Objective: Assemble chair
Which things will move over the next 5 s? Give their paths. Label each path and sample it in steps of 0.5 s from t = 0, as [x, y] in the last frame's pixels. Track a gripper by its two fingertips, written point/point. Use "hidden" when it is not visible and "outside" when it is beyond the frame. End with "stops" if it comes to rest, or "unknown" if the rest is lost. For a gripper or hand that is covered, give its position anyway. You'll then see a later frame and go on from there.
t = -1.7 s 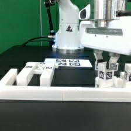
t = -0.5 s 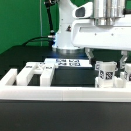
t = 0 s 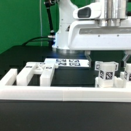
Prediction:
gripper: [94, 66]/[119, 67] [94, 67]/[117, 66] [100, 67]/[111, 67] [99, 67]/[111, 67] [100, 67]/[110, 68] [104, 67]/[111, 69] [102, 66]/[113, 70] [97, 65]/[119, 68] [95, 66]/[120, 67] [95, 67]/[119, 67] [97, 68]/[115, 67]

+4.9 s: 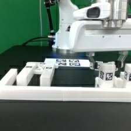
white chair leg: [107, 76] [106, 76] [106, 76] [106, 76] [107, 76] [107, 76] [107, 76] [107, 76] [106, 76] [104, 75] [101, 74]
white chair seat with leg: [117, 80] [117, 80] [117, 80] [117, 80] [117, 80] [117, 80] [117, 80] [117, 80] [116, 80] [116, 80] [114, 80]
gripper: [95, 68]/[117, 67] [101, 68]/[111, 67] [100, 67]/[111, 68] [101, 67]/[109, 69] [104, 67]/[110, 69] [99, 64]/[116, 68] [93, 65]/[118, 67] [92, 66]/[117, 67] [96, 67]/[111, 67] [99, 67]/[109, 67] [95, 65]/[106, 66]

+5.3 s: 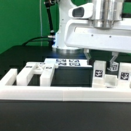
white chair seat with leg: [112, 79] [113, 79] [113, 79] [113, 79] [113, 79] [113, 79] [113, 79] [113, 79] [113, 79] [113, 79] [110, 77]
gripper: [94, 65]/[105, 66] [91, 62]/[115, 64] [90, 61]/[115, 63] [90, 57]/[113, 58] [86, 58]/[109, 59] [88, 68]/[110, 70] [89, 74]/[111, 75] [89, 79]/[111, 80] [88, 81]/[110, 83] [94, 81]/[105, 82] [92, 79]/[104, 79]

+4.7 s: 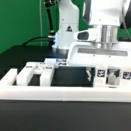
white chair leg: [101, 74] [97, 70] [93, 66] [89, 63] [85, 65] [81, 70] [78, 78] [78, 79] stops
white chair seat with leg: [112, 79] [109, 75] [105, 71] [101, 68] [96, 66] [93, 67] [92, 69] stops
gripper: [94, 81]/[105, 82] [90, 73]/[101, 74] [87, 70]/[98, 71] [84, 60]/[94, 61] [80, 60]/[90, 61] [76, 59]/[86, 60] [72, 59]/[90, 62] [69, 63]/[89, 66] [66, 63]/[86, 66] [65, 63]/[85, 66] [66, 66]/[88, 69]

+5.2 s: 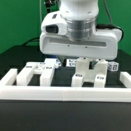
white chair backrest: [37, 73] [37, 73] [37, 73] [37, 73] [37, 73] [37, 73] [37, 73] [38, 73] [37, 73] [38, 64] [39, 57]
gripper: [66, 65]/[89, 67] [62, 66]/[85, 67] [49, 62]/[72, 62] [38, 62]/[60, 62] [38, 66]/[58, 66] [34, 73]/[55, 74] [36, 78]/[57, 78] [39, 79]/[54, 79] [42, 79]/[51, 79] [44, 71]/[53, 71] [45, 61]/[55, 60]

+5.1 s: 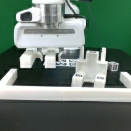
white chair leg: [78, 79] [78, 79] [78, 79] [81, 79] [87, 79] [89, 79] stops
white chair seat with leg: [92, 69] [92, 69] [92, 69] [95, 70] [103, 71] [107, 71] stops
white chair backrest: [40, 55] [48, 49] [56, 44] [64, 43] [74, 43] [80, 41] [85, 39] [91, 39] [97, 38] [107, 38] [110, 38]
gripper: [45, 61]/[55, 61] [52, 54]/[61, 54] [60, 48]/[70, 48] [66, 45]/[76, 45] [82, 47]/[92, 47] [83, 45]/[93, 45] [87, 42]/[97, 42] [89, 42]/[99, 43] [96, 41]/[105, 43] [102, 42]/[111, 44] [107, 42]/[117, 43]

